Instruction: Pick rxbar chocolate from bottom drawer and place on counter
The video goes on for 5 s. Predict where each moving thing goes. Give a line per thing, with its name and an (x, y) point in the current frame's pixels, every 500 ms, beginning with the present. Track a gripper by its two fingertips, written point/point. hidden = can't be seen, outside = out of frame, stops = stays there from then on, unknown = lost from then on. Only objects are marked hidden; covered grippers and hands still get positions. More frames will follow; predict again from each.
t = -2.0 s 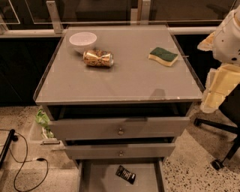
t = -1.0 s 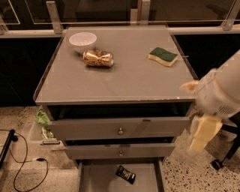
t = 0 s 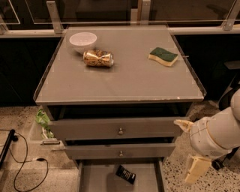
robot gripper: (174, 122)/(187, 183) (177, 134)/(187, 188) (176, 138)/(185, 190) (174, 142)/(182, 190) (170, 148)/(175, 190) (165, 154)/(167, 190) (161, 159)/(164, 190) (155, 160)/(155, 190) (149, 161)/(149, 190) (145, 162)/(144, 190) (141, 162)/(139, 190)

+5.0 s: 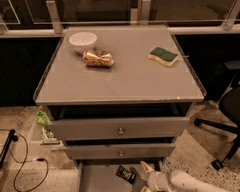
robot gripper: (141, 162)/(139, 190) (138, 161)/(135, 190) (136, 161)/(132, 190) (135, 162)/(129, 190) (134, 163)/(127, 190) (133, 164)/(126, 190) (131, 165)/(125, 189) (128, 169)/(124, 185) (127, 172)/(124, 183) (127, 172)/(124, 183) (130, 172)/(127, 183)

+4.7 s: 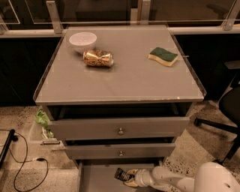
black rxbar chocolate bar: (125, 176) (129, 177) (138, 176) (146, 174) (145, 176) (144, 178) (144, 173) (145, 169) (146, 154) (149, 133) (152, 112)
robot gripper: (127, 172)/(124, 183) (131, 172)/(129, 184) (140, 171)/(138, 183) (148, 169)/(146, 182) (146, 171)/(145, 185) (144, 171)/(144, 187) (144, 167)/(145, 182) (144, 162)/(146, 178) (145, 147)/(146, 163) (146, 125)/(148, 142) (149, 104)/(152, 121)

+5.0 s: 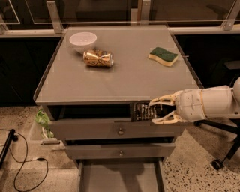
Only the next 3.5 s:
black rxbar chocolate bar: (152, 112) (145, 101) (139, 90) (135, 79) (136, 77) (136, 75) (134, 72) (132, 69)
robot gripper: (149, 104)/(152, 121) (145, 91)/(148, 109) (140, 79)/(143, 98) (137, 69)/(139, 87) (138, 69)/(139, 85) (137, 69)/(137, 83) (136, 66)/(136, 80) (134, 62)/(135, 77)

